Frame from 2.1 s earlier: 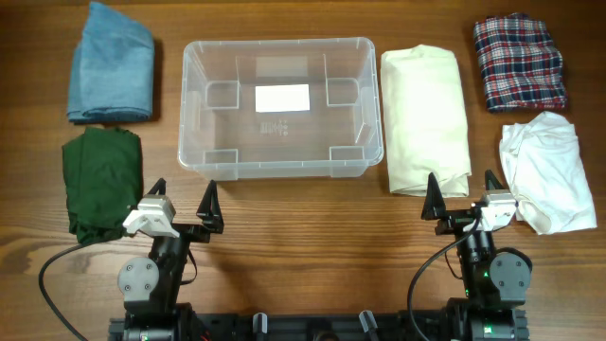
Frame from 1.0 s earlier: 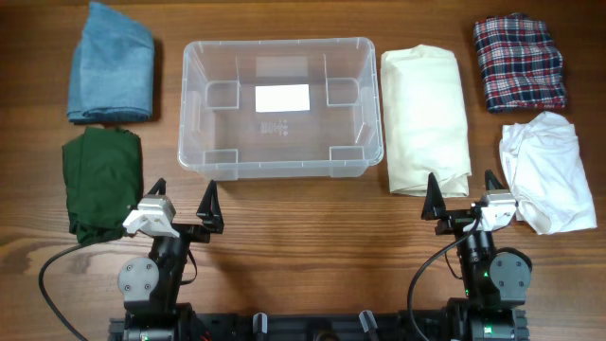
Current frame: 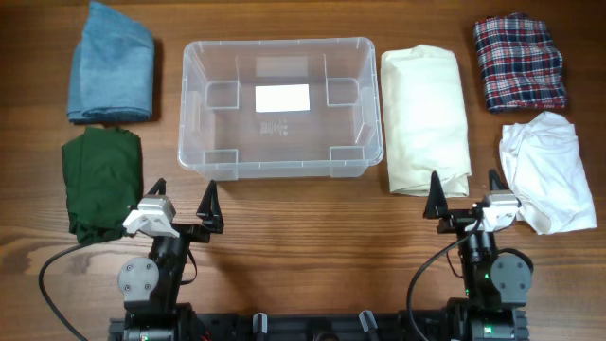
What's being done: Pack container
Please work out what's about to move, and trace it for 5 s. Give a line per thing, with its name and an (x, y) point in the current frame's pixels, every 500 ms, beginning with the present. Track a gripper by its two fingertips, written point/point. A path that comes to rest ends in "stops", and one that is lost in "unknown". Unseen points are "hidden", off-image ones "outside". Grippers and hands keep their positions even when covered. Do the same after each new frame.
cream folded cloth: (425, 121) (425, 121) (425, 121) (425, 121) (425, 121) (425, 121) (420, 122) (410, 124) (469, 107) (438, 74) (320, 68)
robot's right gripper: (436, 172)/(489, 170) (441, 160)/(499, 153) (481, 55)/(532, 51) (469, 97)/(502, 107) (450, 119)/(478, 129) (440, 117)/(463, 121) (411, 118)/(429, 117) (415, 124)/(416, 124) (477, 97)/(481, 98) (430, 62)/(434, 59) (306, 57)/(307, 51)

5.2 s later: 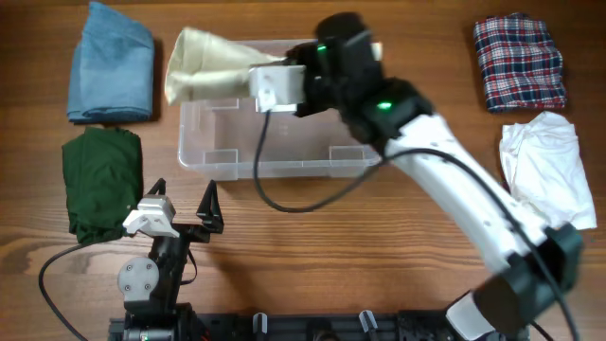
cream folded cloth: (273, 66) (279, 69) (286, 72) (284, 78) (282, 84) (281, 92) (281, 103) (281, 110) stops
robot's right gripper: (273, 70)/(273, 65) (272, 66)/(271, 62) (285, 70)/(285, 66) (281, 74)/(281, 71) (279, 82)/(273, 58) (274, 100)/(266, 71) (270, 115)/(263, 81) (265, 89)/(265, 73) (271, 79)/(271, 79) (275, 61)/(275, 61) (283, 53)/(283, 53)

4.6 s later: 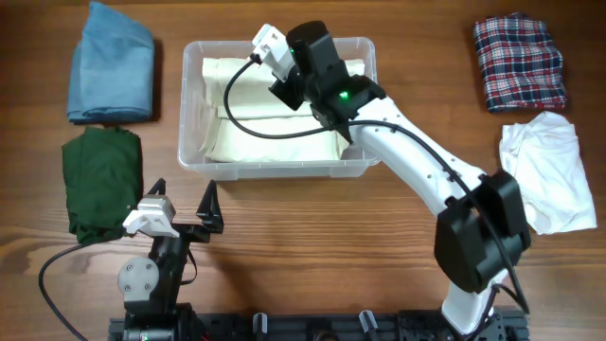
cream folded cloth: (281, 110) (281, 110) (281, 115) (280, 118) stops
robot's right gripper: (277, 65)/(277, 64) (282, 57)/(282, 56) (285, 86)/(285, 85) (288, 132)/(288, 132) (268, 60)/(268, 60) (269, 70)/(269, 70) (276, 111)/(276, 110) (281, 126)/(282, 126) (297, 73)/(297, 73) (314, 102)/(315, 102) (295, 88)/(298, 86)

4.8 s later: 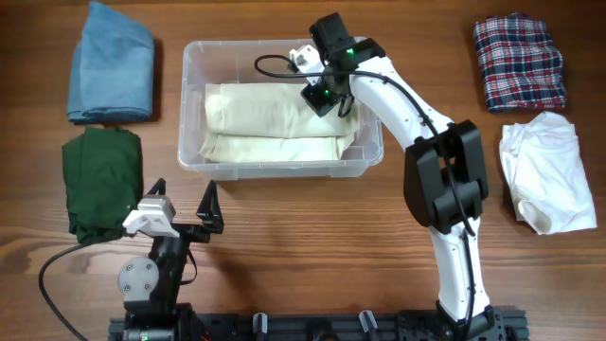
plaid folded cloth: (519, 63) (519, 63) (519, 63) (519, 63) (519, 63) (519, 63) (518, 63) (518, 63) (503, 55) (491, 50) (490, 52)
robot's right gripper: (314, 100)/(314, 100) (240, 99)/(243, 95) (236, 116)/(238, 112) (233, 105)/(260, 71) outside (562, 42)/(591, 65) (561, 76)/(581, 101) (558, 87)/(577, 112) (528, 64)/(546, 82) (514, 73)/(516, 77) (521, 70)/(525, 73)

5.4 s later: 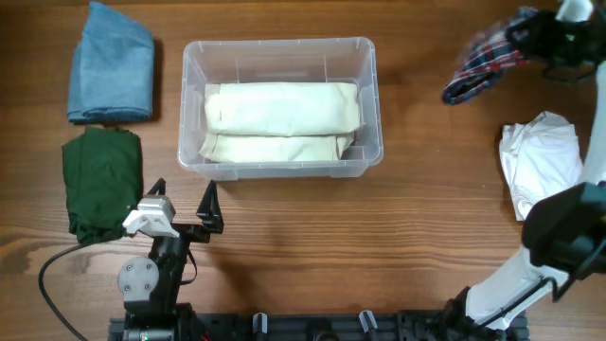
plaid folded cloth: (491, 55) (389, 50) (287, 57) (229, 77) (222, 89) (224, 99) (234, 106) (237, 111) (244, 113) stops
robot's right gripper: (507, 32)/(513, 34) (425, 10)/(432, 8) (267, 21)/(274, 18) (211, 56)/(218, 53) (202, 76)/(208, 73) (227, 107)/(233, 104) (257, 121)/(263, 119) (247, 123)/(260, 120) (278, 124)/(309, 117) (310, 120)/(310, 120) (296, 123)/(300, 122)

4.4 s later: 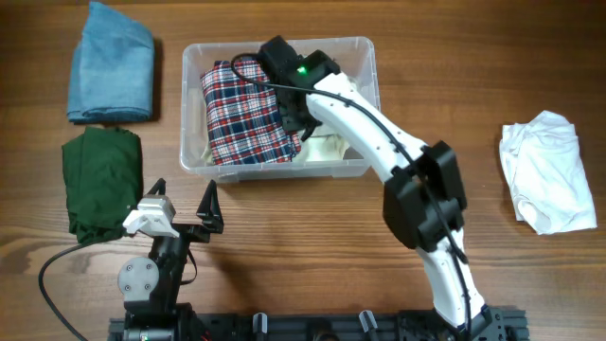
robot's right gripper: (307, 118)/(308, 118) (299, 122)/(299, 122) (285, 128)/(309, 122) (273, 133)/(313, 122) (279, 133)/(321, 122) (330, 82)/(377, 77) (530, 48)/(581, 77) outside (601, 135)/outside (560, 168)/(597, 197) (586, 216)/(599, 262)

